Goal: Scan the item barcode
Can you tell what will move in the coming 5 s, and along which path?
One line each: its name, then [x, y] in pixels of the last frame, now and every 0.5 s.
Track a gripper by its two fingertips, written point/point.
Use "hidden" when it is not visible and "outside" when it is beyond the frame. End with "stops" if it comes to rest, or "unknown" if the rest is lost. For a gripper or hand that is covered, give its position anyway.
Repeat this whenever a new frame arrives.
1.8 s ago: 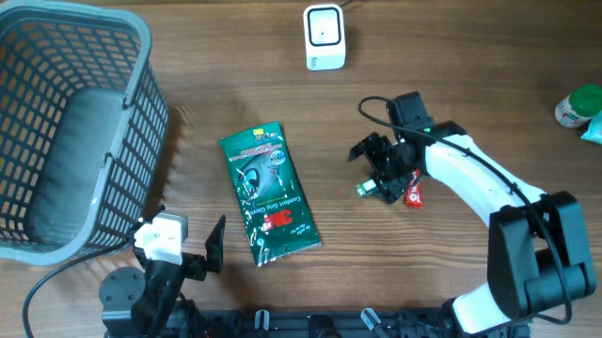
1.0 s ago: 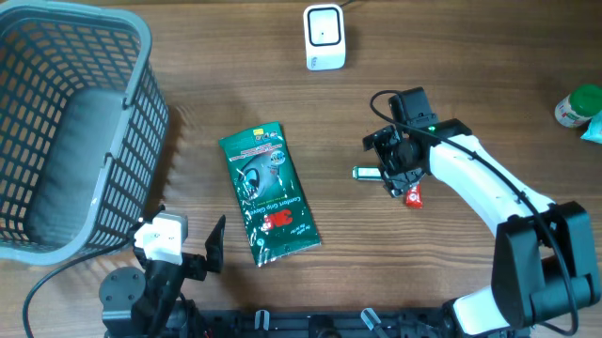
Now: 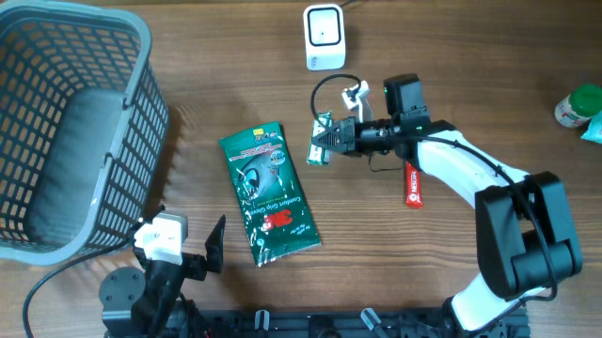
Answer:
small green and white packet: [320, 139] [305, 140] [289, 147] [286, 148] [296, 166] [313, 140] [332, 137] [335, 138] [332, 137] [334, 139] [348, 155]
robot's right gripper: [316, 141]/[318, 141] [301, 144]/[299, 138] [285, 157]/[281, 148] [282, 149]/[282, 151] [297, 177]/[300, 184] [306, 150]/[308, 158] [340, 123]/[345, 127] [319, 130]/[351, 149] [323, 107]/[323, 107] [329, 129]/[329, 130] [350, 151]/[350, 152]

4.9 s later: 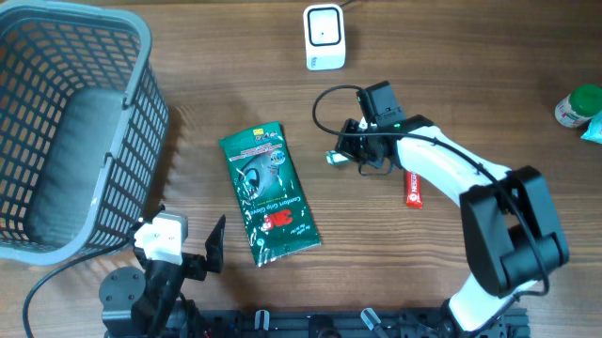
small green and white packet: [346, 154] [357, 160] [361, 161] [361, 161] [362, 160] [367, 153] [384, 131] [390, 124] [390, 124] hidden [391, 124]
robot's right gripper: [343, 148]/[343, 148] [373, 173]/[373, 173] [368, 162]/[368, 162] [339, 164]/[377, 154] [355, 173]/[372, 144] [370, 153]/[372, 151] [396, 106]/[400, 104] [357, 135]/[382, 111] [342, 141]/[376, 121] [351, 129]/[391, 114] [385, 128]/[408, 126]

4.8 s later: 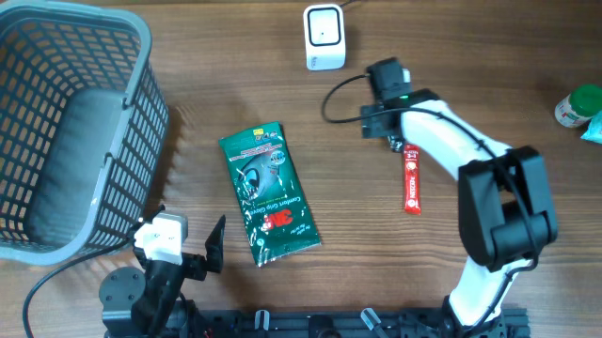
small green and white packet: [390, 124] [391, 125] [392, 126] [337, 138] [314, 148] [317, 155] [324, 105] [331, 41] [337, 15] [334, 21] [340, 25]
robot's right gripper: [376, 122]/[417, 117] [382, 145]/[405, 144] [396, 138]/[397, 138] [330, 156]/[331, 157] [313, 154]/[314, 156] [316, 161]/[316, 164] [304, 87]/[304, 87] [319, 62]/[320, 62] [334, 26]/[336, 27] [319, 44]/[321, 44] [326, 48]/[328, 48]

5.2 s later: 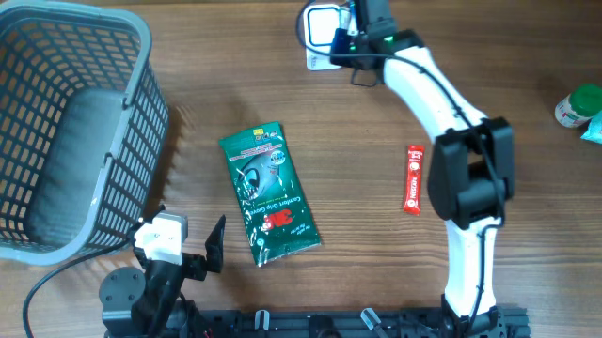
small green and white packet: [345, 25] [461, 112] [550, 186] hidden [567, 205] stops
red Nescafe sachet: [414, 179] [414, 179] [414, 179] [414, 179] [414, 179] [409, 184] [382, 180] [331, 146] [321, 124] [316, 129] [314, 139]
robot's right gripper: [340, 49]/[341, 49] [476, 107]/[478, 108] [546, 169]/[576, 203] [460, 140]/[496, 169] [396, 159]/[430, 174] [399, 171]/[420, 179] [383, 172]/[384, 172] [327, 135]/[327, 134] [318, 125]/[318, 124] [313, 128]/[313, 127] [312, 130]/[312, 130]

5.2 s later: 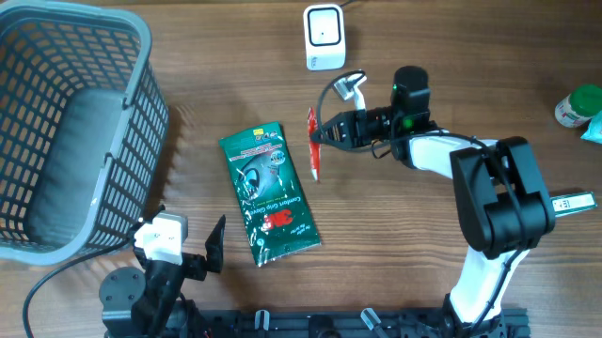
red Nescafe sachet: [313, 144] [310, 146] [310, 146] [308, 146] [298, 146] [288, 146] [285, 136] [318, 148] [327, 156] stops
robot's right gripper: [312, 139]/[311, 138] [318, 141]/[341, 148] [312, 135]/[340, 127] [300, 154]/[327, 142] [327, 175]/[328, 175] [284, 148]/[284, 147] [272, 140]/[271, 139] [324, 144]/[325, 143] [323, 137]/[331, 134] [322, 141]/[322, 141] [320, 140]/[320, 140]

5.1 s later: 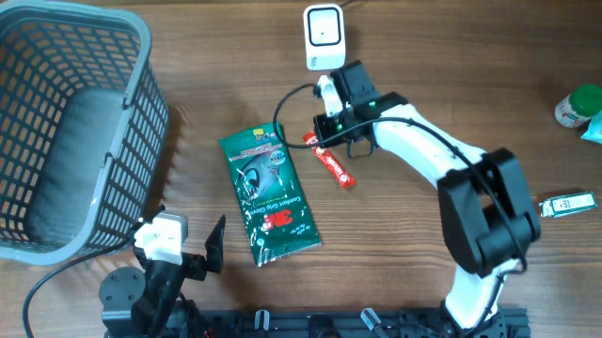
red Nescafe sachet: [329, 160] [329, 160] [329, 160] [324, 154] [316, 143] [308, 133] [292, 82] [277, 32] [277, 36] [288, 76] [297, 109]
robot's right gripper: [317, 129]/[317, 129] [321, 151]/[322, 151] [312, 161]/[333, 147] [325, 173]/[340, 161] [330, 186]/[331, 185] [308, 143]/[308, 142] [283, 113]/[283, 112] [272, 12]/[272, 11] [283, 80]/[283, 79] [296, 110]/[296, 108] [296, 105]/[296, 105]

